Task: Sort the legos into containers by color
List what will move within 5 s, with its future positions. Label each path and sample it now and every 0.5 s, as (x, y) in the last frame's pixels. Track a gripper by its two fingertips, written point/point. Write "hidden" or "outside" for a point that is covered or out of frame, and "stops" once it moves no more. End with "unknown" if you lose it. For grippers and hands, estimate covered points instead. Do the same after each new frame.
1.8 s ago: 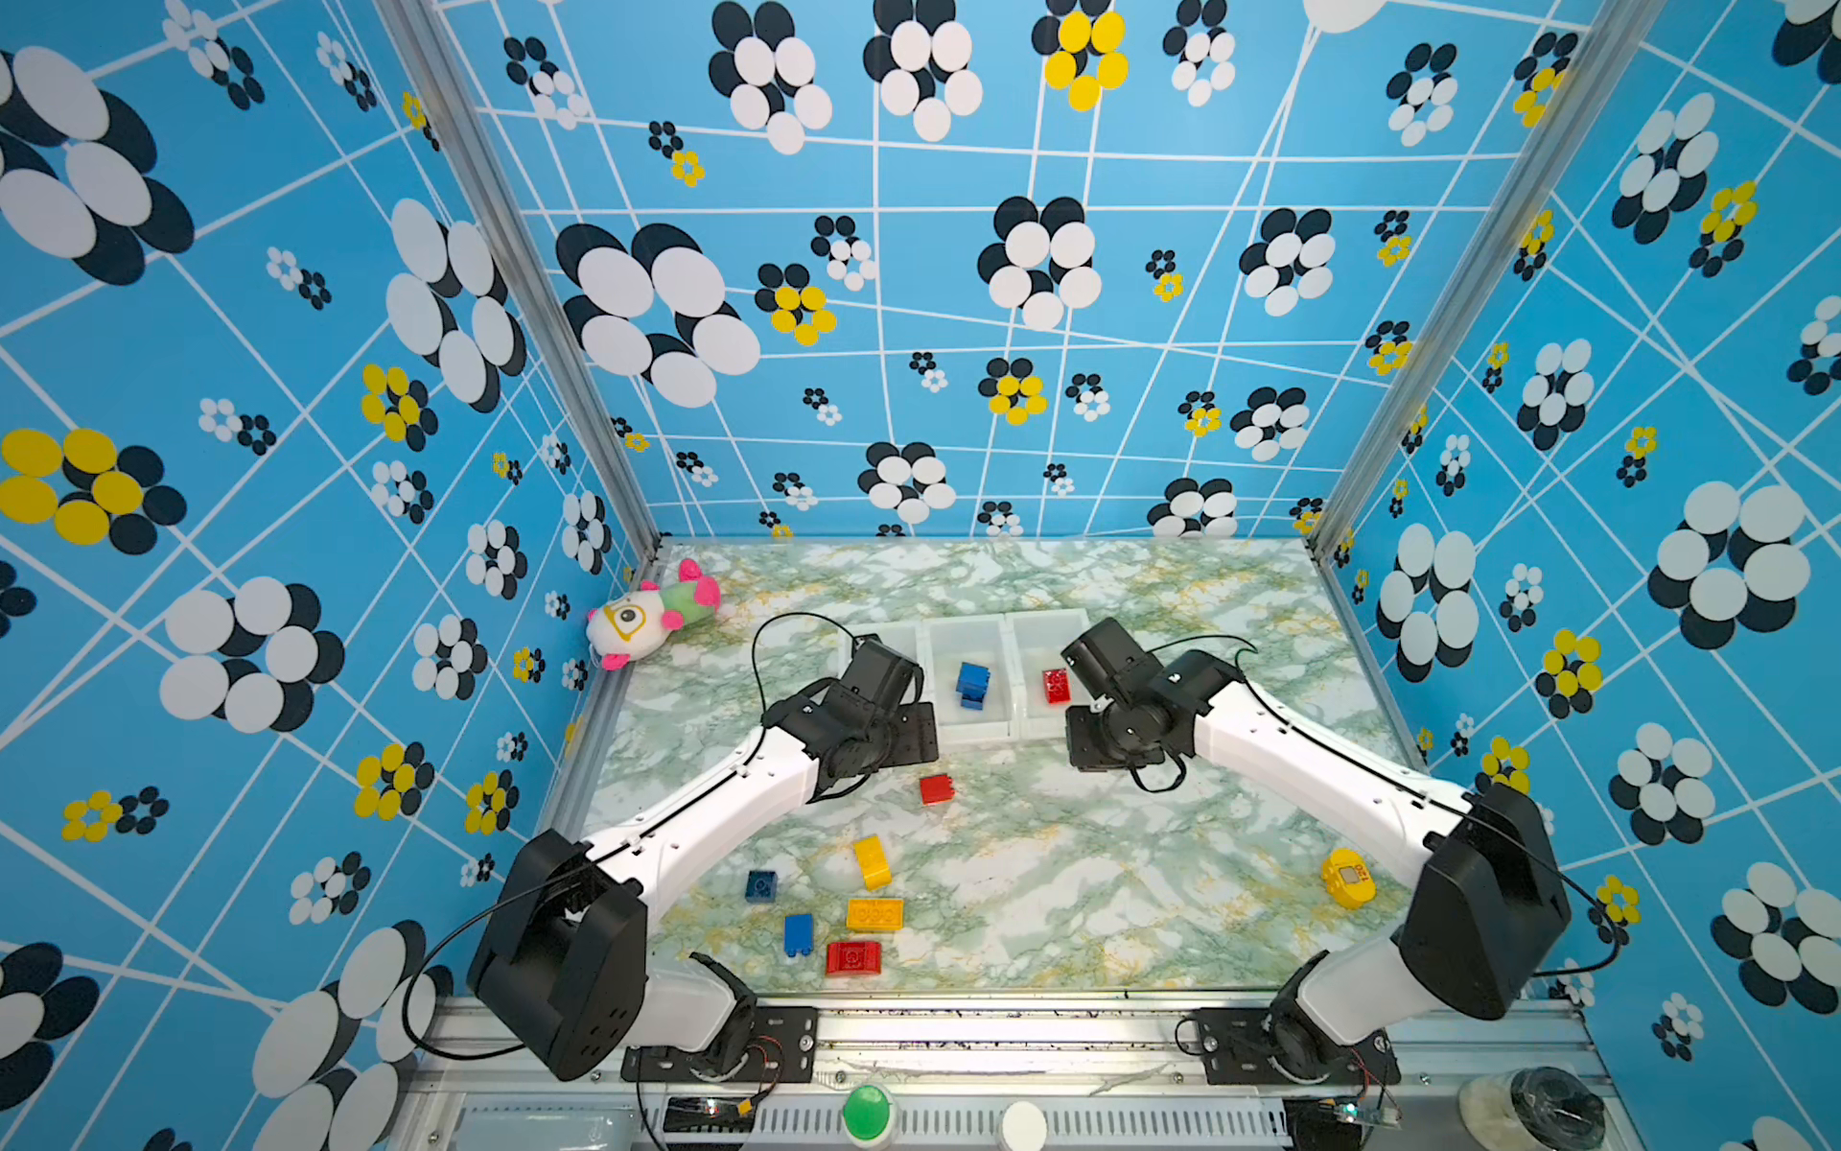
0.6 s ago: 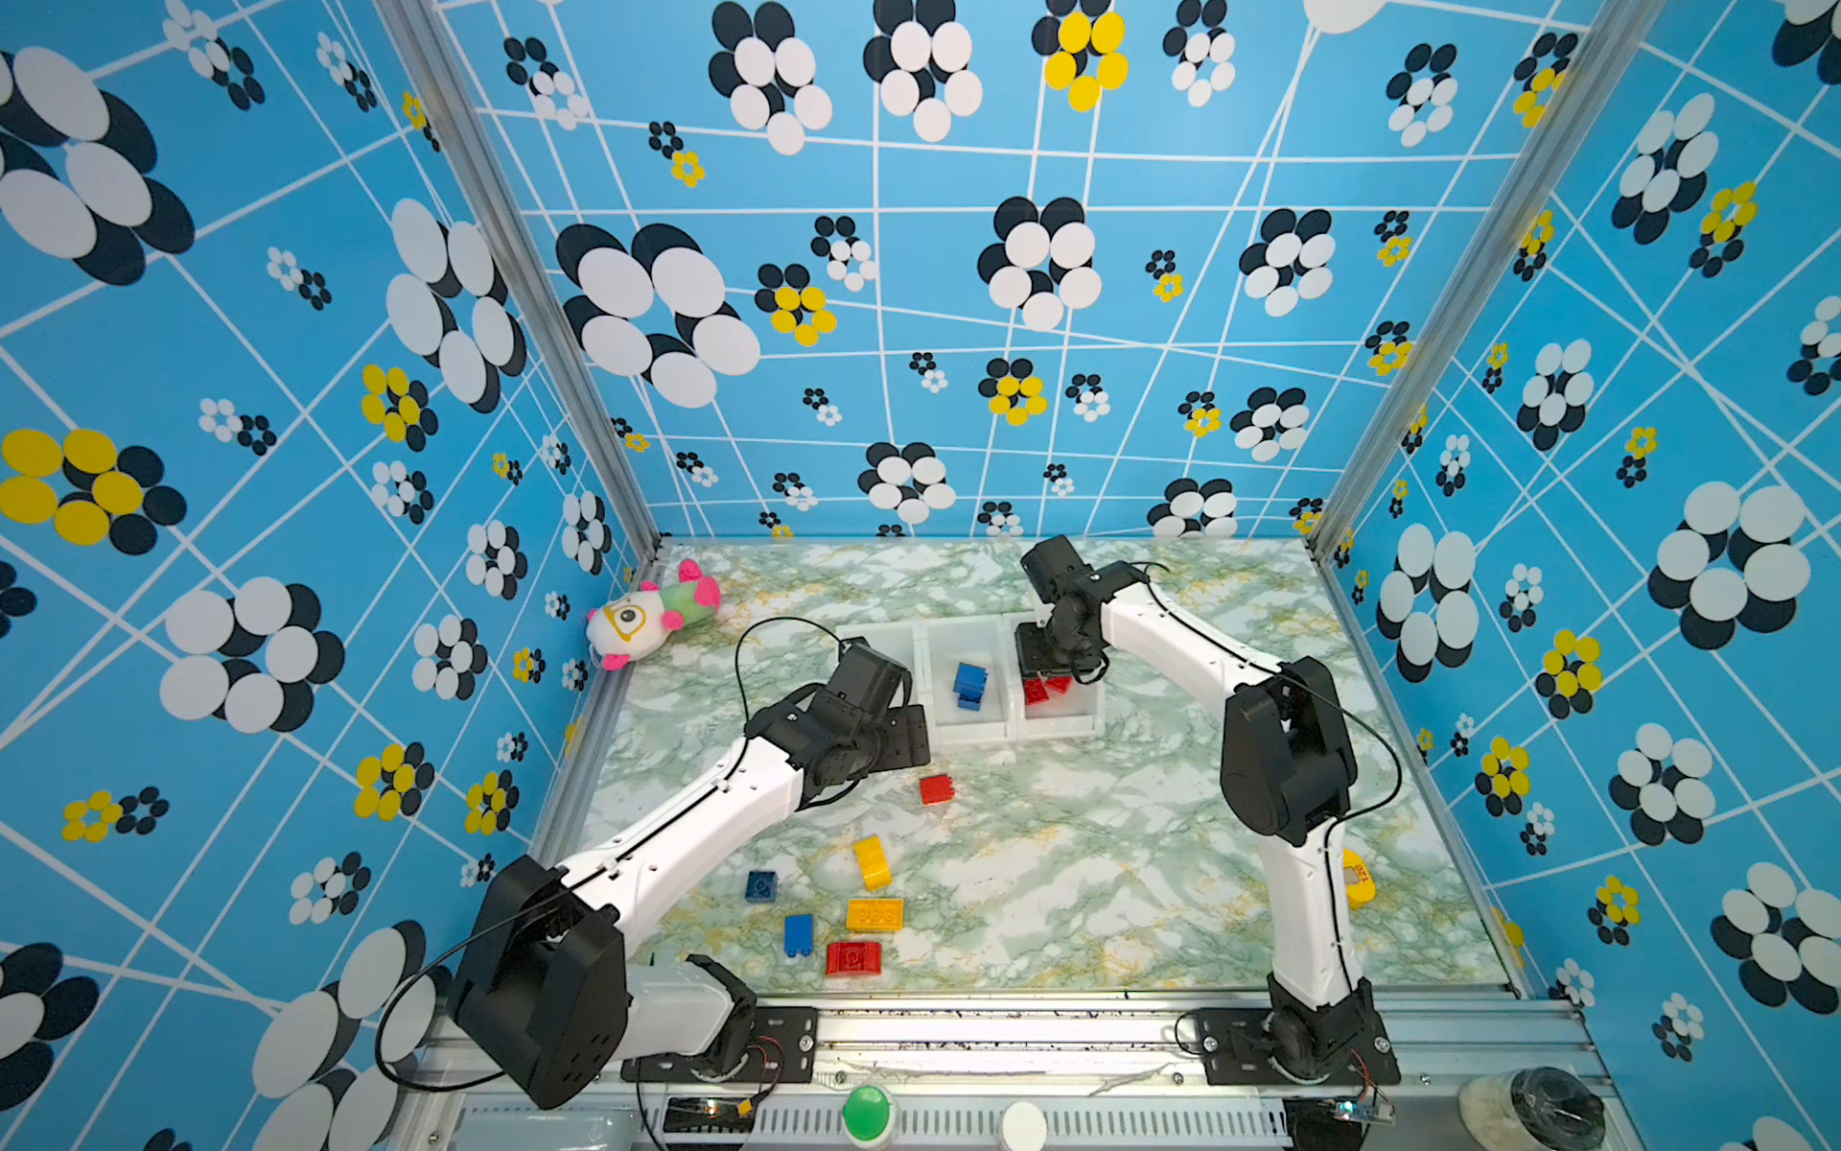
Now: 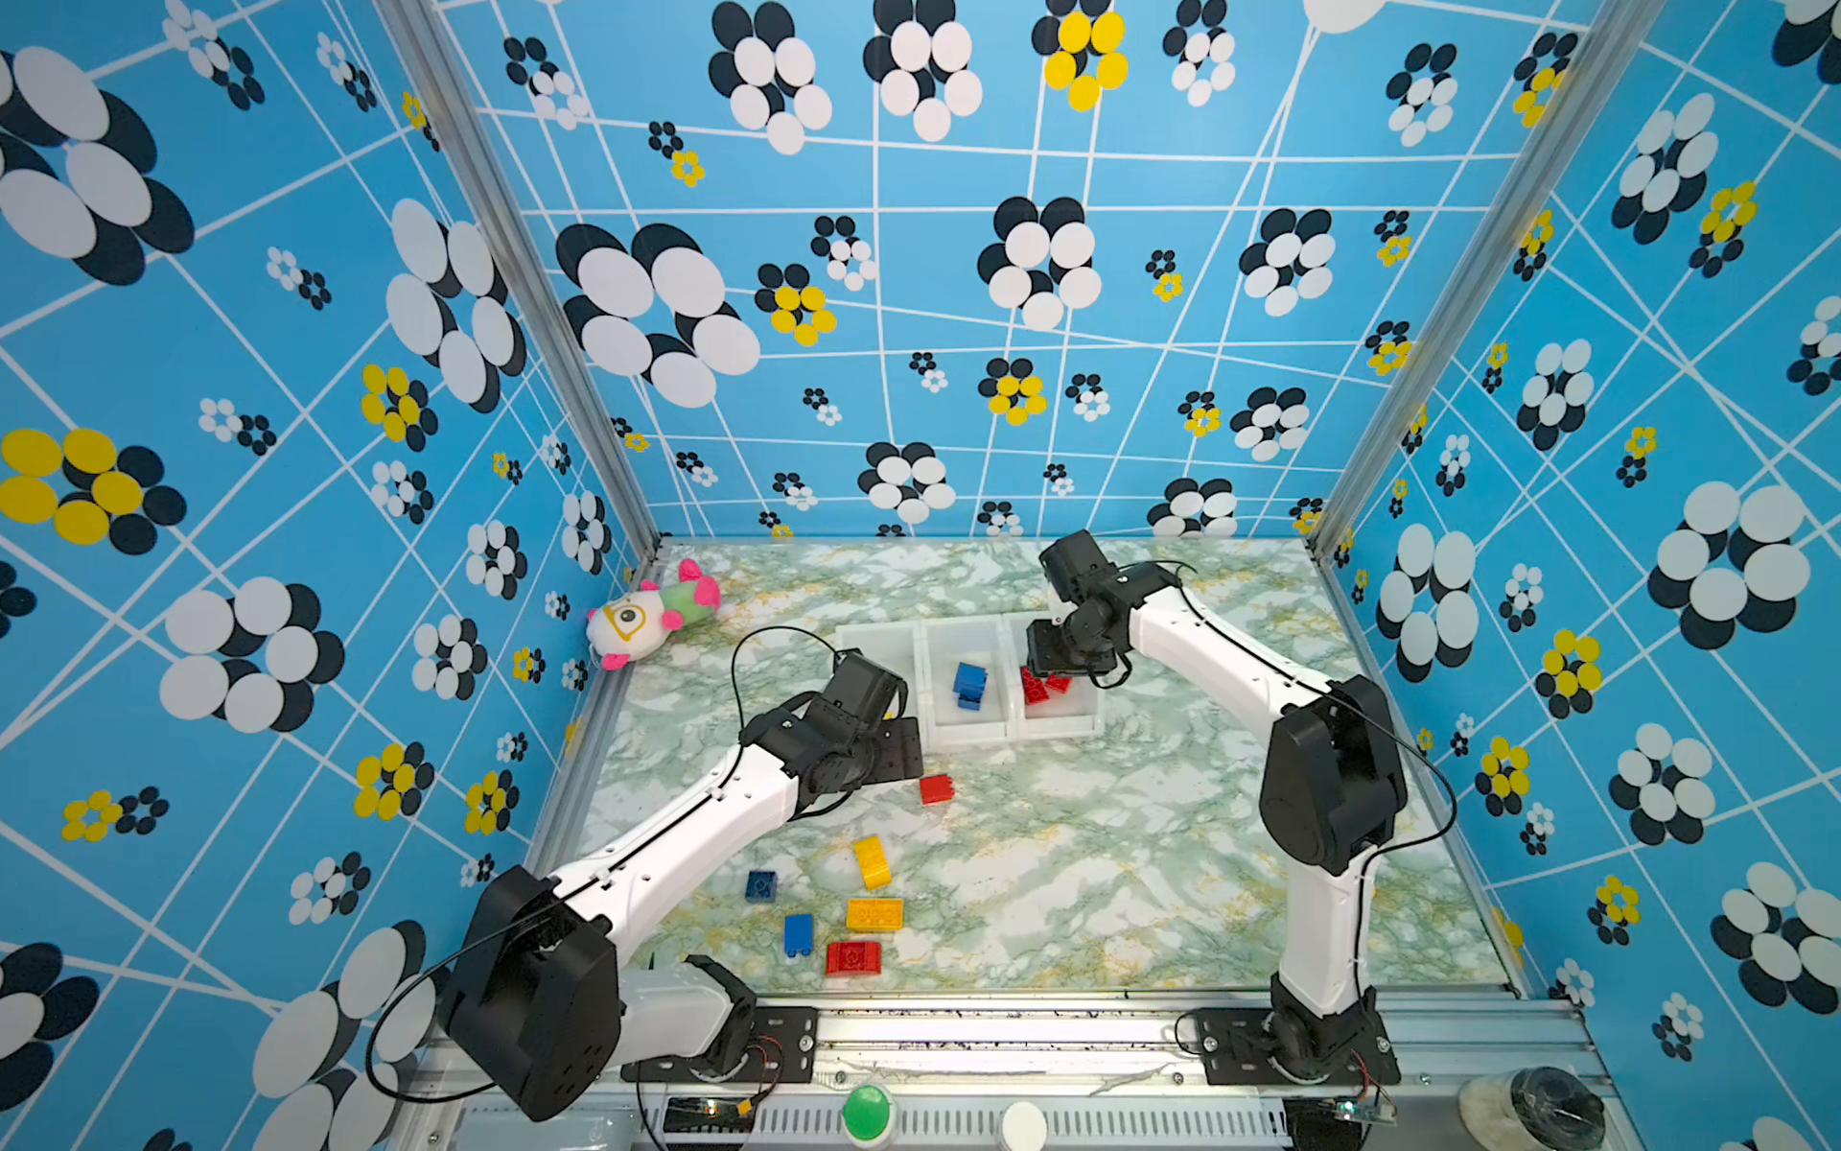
yellow lego brick: (872, 860) (872, 860) (872, 860) (872, 860) (872, 860) hidden hidden hidden (902, 695) stops
robot's left gripper: (848, 758)/(914, 749) (839, 801)/(903, 789) (846, 848)/(901, 832) (854, 874)/(899, 859) (865, 872)/(887, 865) (857, 842)/(880, 835) (874, 716)/(897, 710) (879, 683)/(900, 679) (880, 683)/(914, 676) (867, 701)/(902, 692) (845, 743)/(886, 731)
robot's right gripper: (1029, 666)/(1065, 665) (1037, 685)/(1081, 685) (1060, 717)/(1111, 717) (1075, 733)/(1128, 733) (1077, 733)/(1129, 735) (1086, 751)/(1138, 754) stops

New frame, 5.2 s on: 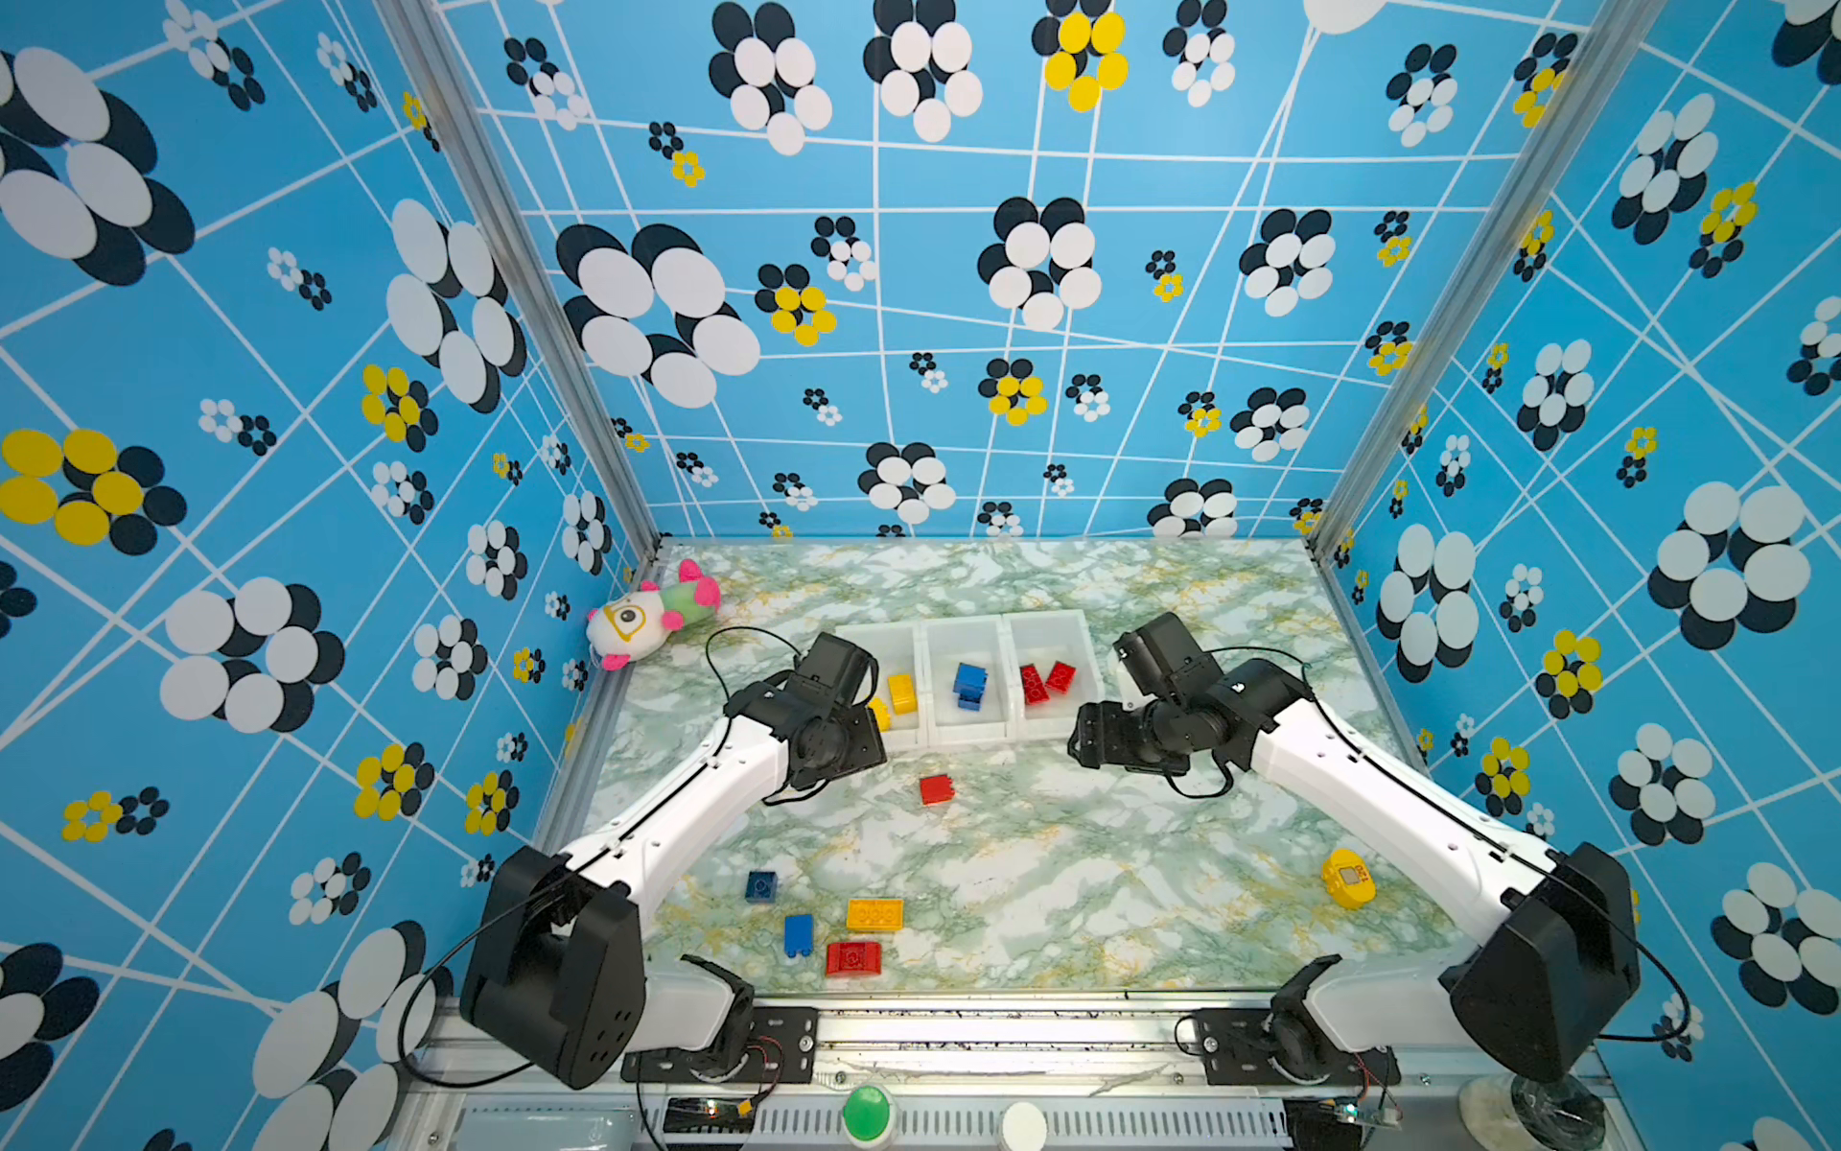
dark blue square lego brick: (759, 886) (759, 886) (759, 886) hidden hidden hidden hidden hidden hidden hidden (972, 711)
robot's left gripper: (828, 765)/(874, 749) (767, 853)/(823, 813) (751, 900)/(795, 843) (760, 915)/(791, 860) (756, 913)/(778, 872) (761, 895)/(776, 873) (827, 810)/(846, 795) (919, 739)/(941, 731) (968, 709)/(989, 705) (954, 699)/(988, 694) (942, 696)/(983, 691)

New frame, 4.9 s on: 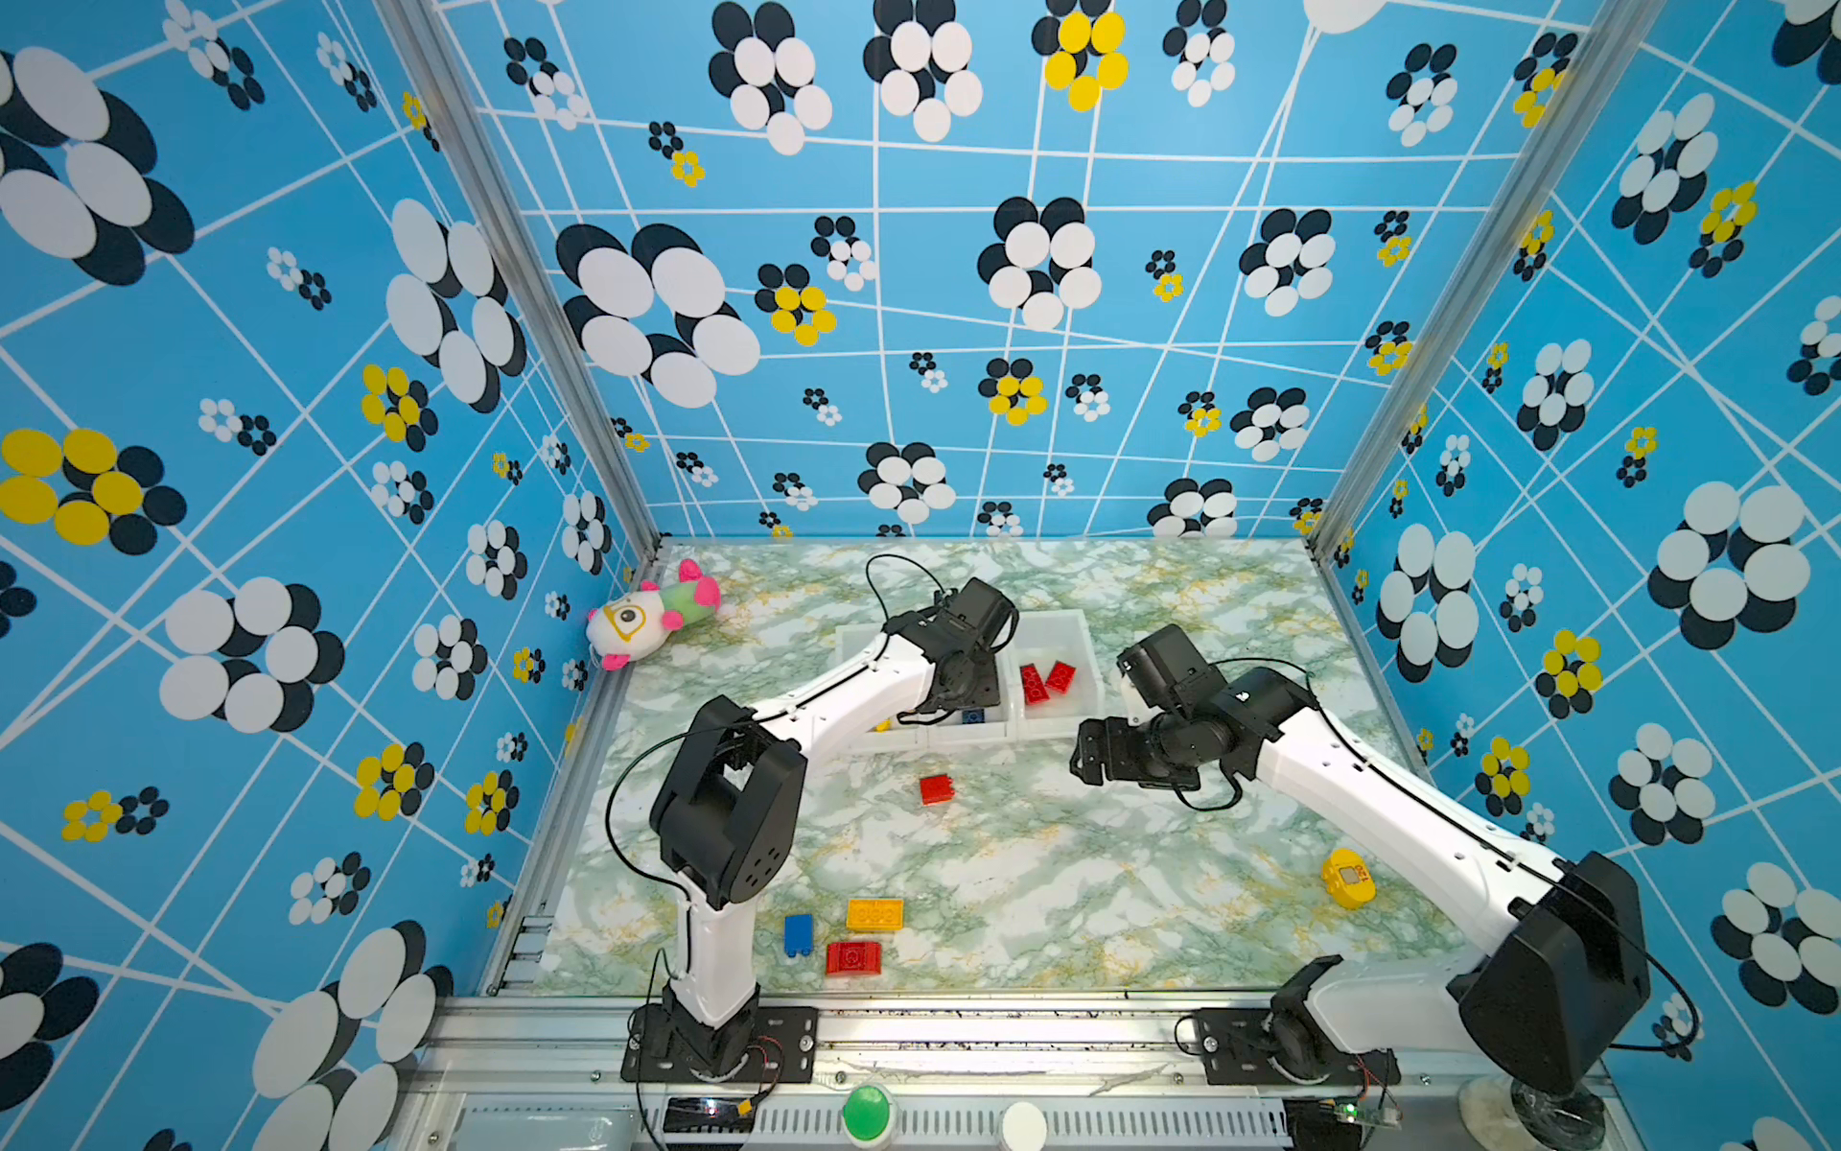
robot's left gripper: (946, 694)/(986, 689) (899, 746)/(950, 740) (816, 840)/(878, 829) (764, 911)/(825, 894) (768, 943)/(819, 924) (786, 948)/(812, 937) (812, 882)/(836, 874) (909, 783)/(932, 781) (967, 688)/(989, 686) (962, 655)/(983, 653) (955, 652)/(975, 650)

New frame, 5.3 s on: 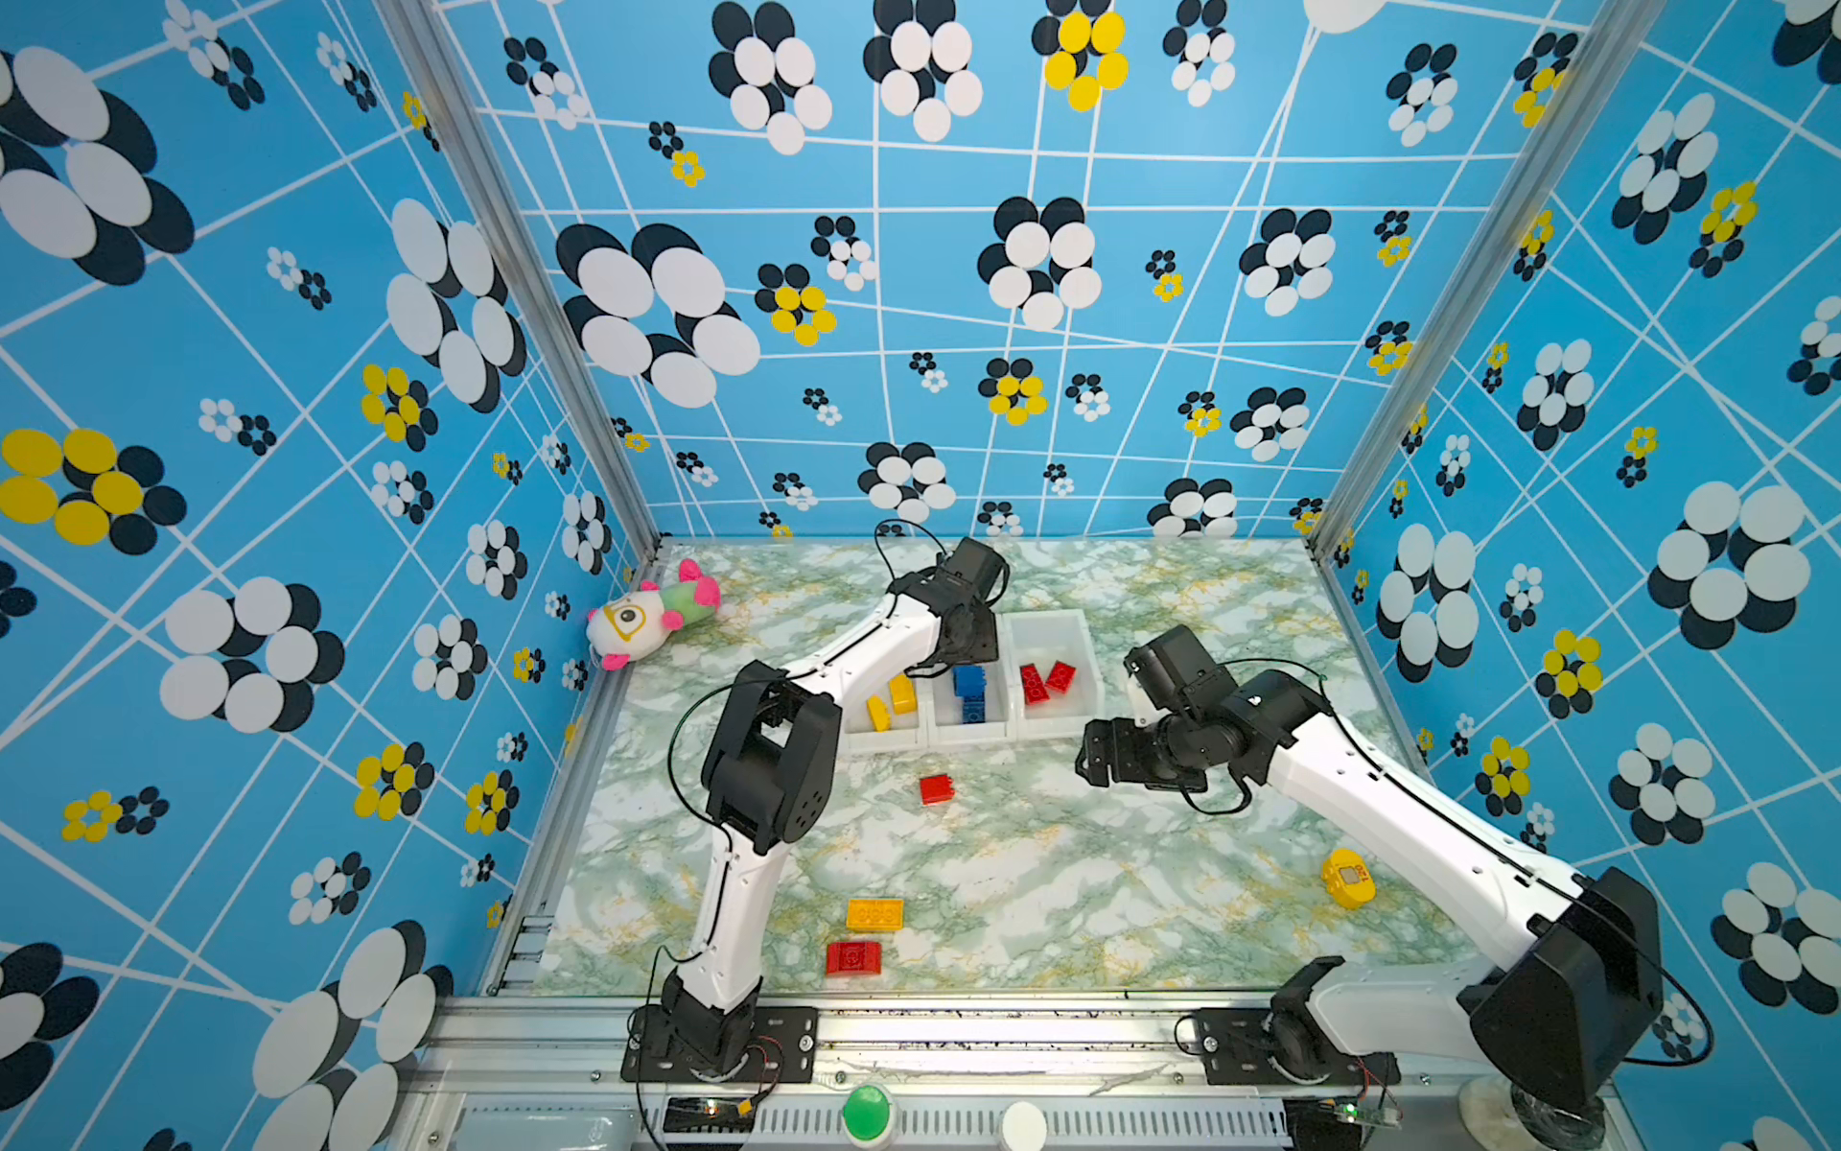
robot's left gripper: (943, 650)/(985, 646) (942, 646)/(986, 641) (931, 672)/(976, 667) (932, 709)/(977, 713) (934, 755)/(973, 772) (932, 762)/(968, 784) (933, 770)/(967, 791) (927, 793)/(957, 811) (930, 795)/(949, 805) (963, 771)/(983, 782) (994, 728)/(1015, 738)

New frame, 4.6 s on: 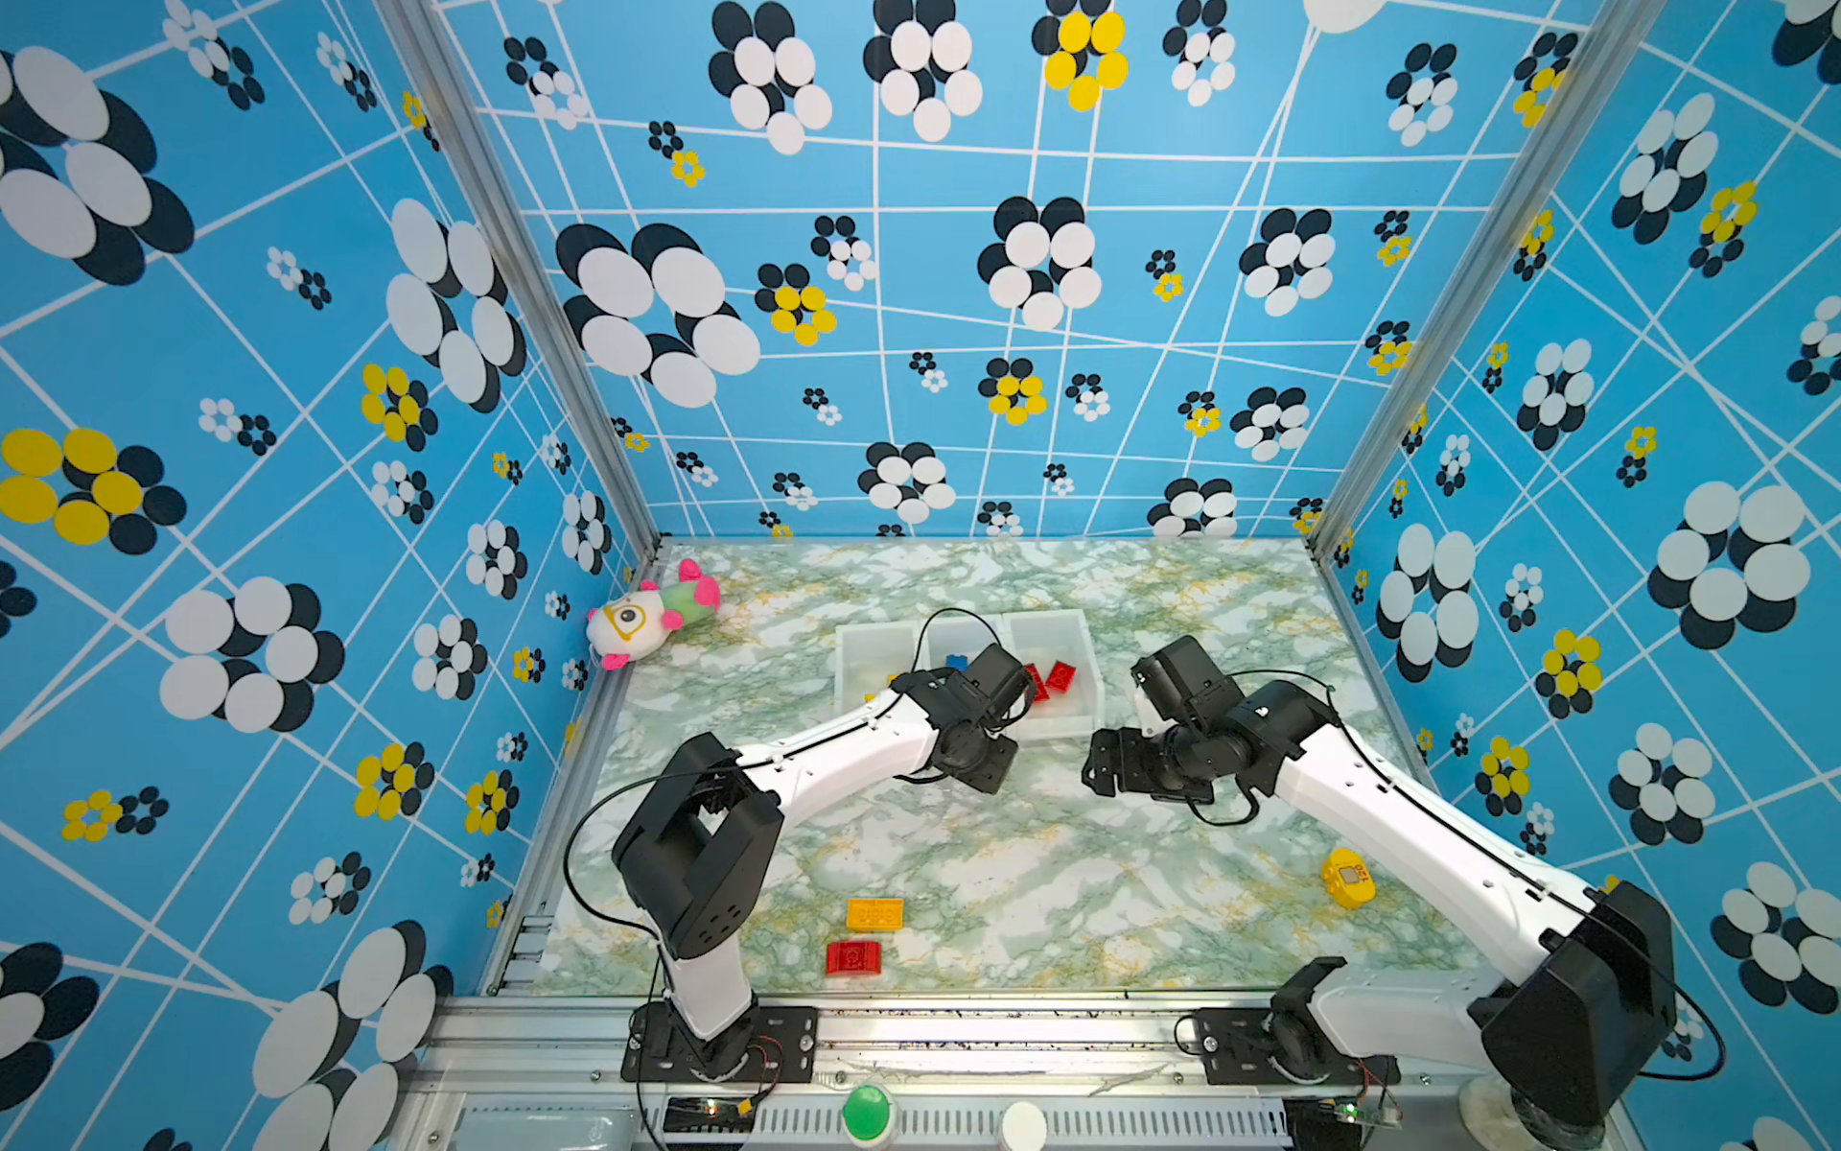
robot's left gripper: (974, 760)/(994, 770) (1011, 709)/(1032, 718) (1050, 675)/(1070, 685) (1049, 661)/(1069, 670) (1035, 654)/(1073, 671) (1027, 651)/(1072, 669) (999, 659)/(1055, 676) (978, 668)/(1037, 683) stops
robot's right gripper: (1085, 777)/(1150, 784) (1091, 783)/(1160, 795) (1107, 779)/(1175, 797) (1108, 779)/(1176, 799) (1110, 780)/(1179, 801) (1140, 776)/(1211, 807) (1250, 798)/(1319, 859) (1329, 819)/(1390, 892) (1339, 843)/(1381, 923) (1335, 831)/(1370, 910) (1325, 836)/(1358, 914)

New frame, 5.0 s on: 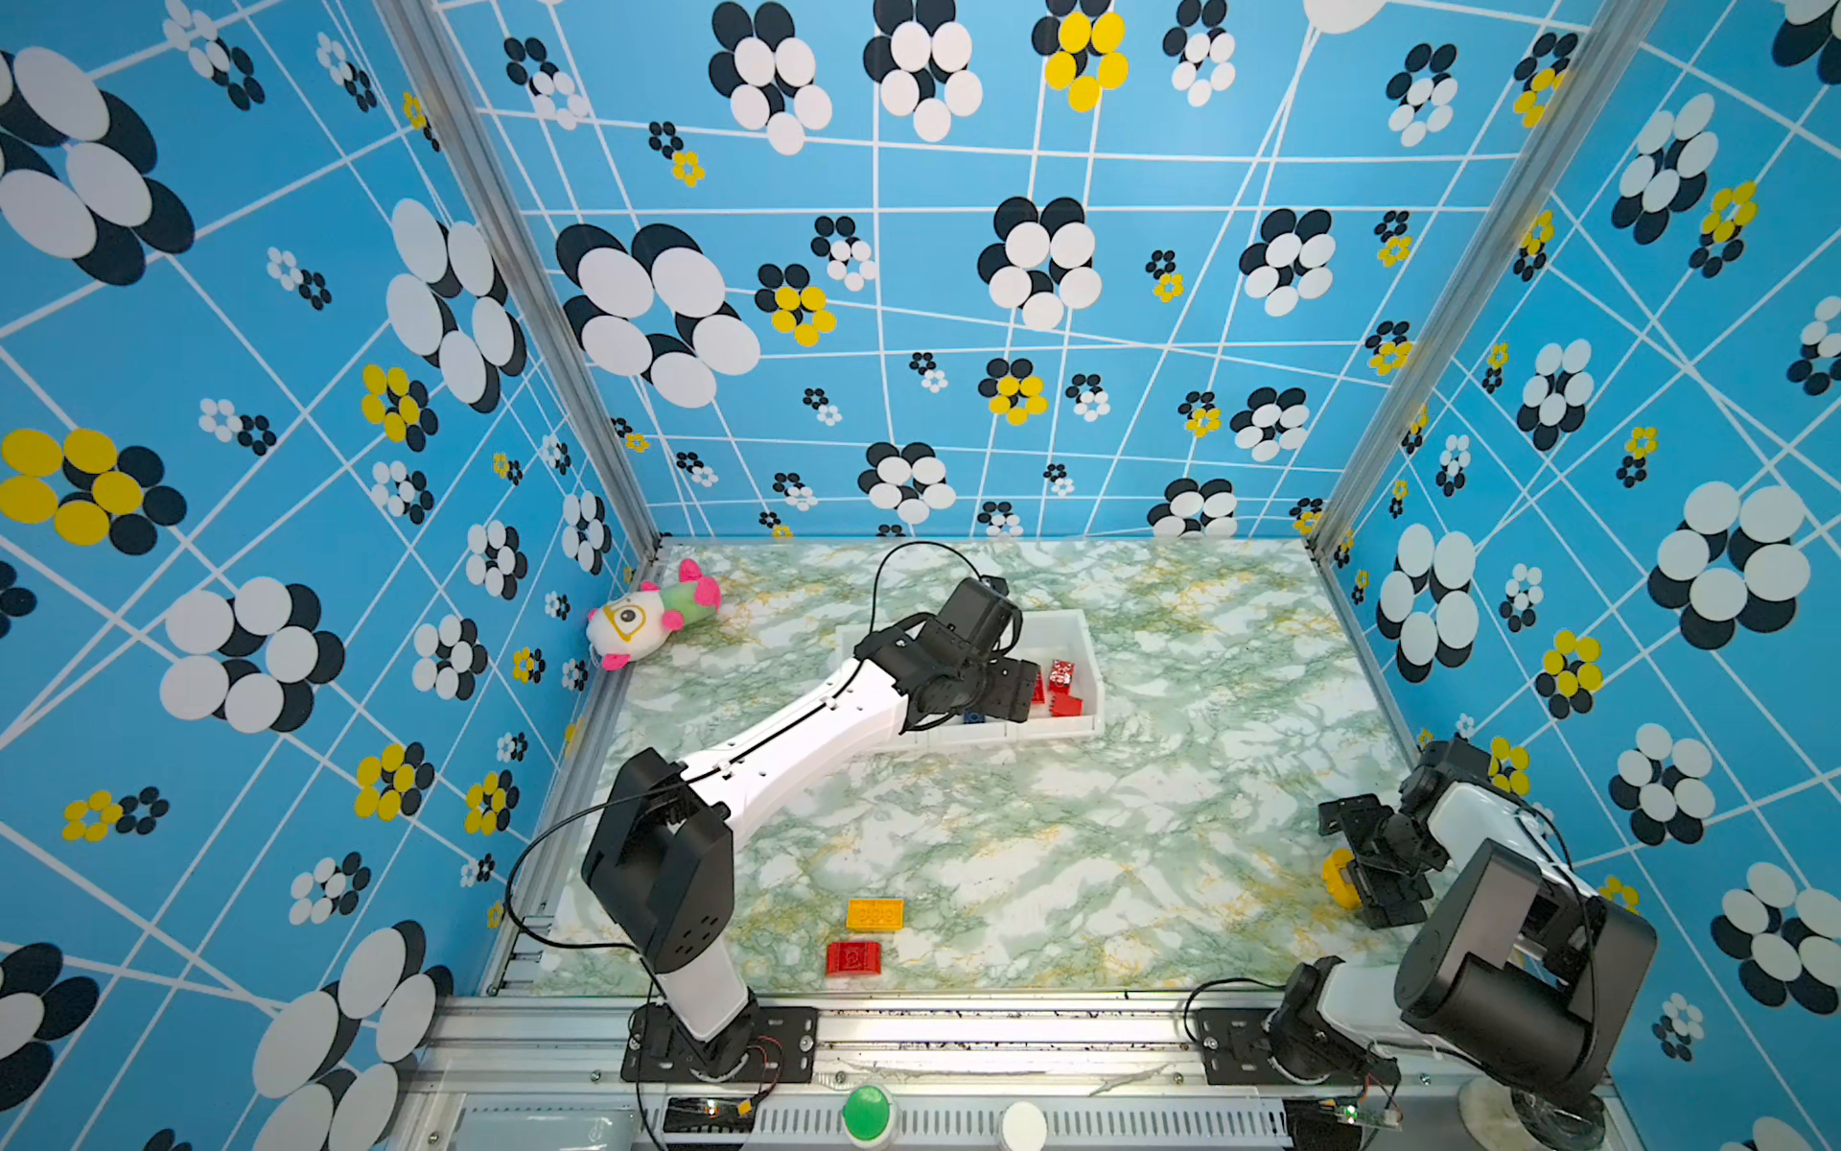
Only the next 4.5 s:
yellow rounded lego piece: (1346, 878) (1346, 878) (1340, 869) (1340, 852) (1287, 814) (1164, 745) (1045, 687) (940, 657) (886, 653) (872, 659)
robot's left gripper: (968, 675)/(1030, 689) (969, 678)/(1030, 692) (969, 678)/(1030, 692) (956, 692)/(1018, 704) (913, 714)/(977, 721) (854, 740)/(918, 737) (822, 764)/(886, 753) (805, 775)/(869, 761) stops
robot's right gripper: (1325, 836)/(1358, 914) (1327, 843)/(1356, 911) (1328, 845)/(1350, 899) (1325, 828)/(1347, 878) (1274, 791)/(1305, 836) (1158, 720)/(1198, 752) (1024, 672)/(1064, 694) (915, 641)/(954, 658) (867, 641)/(906, 655) (856, 647)/(908, 666)

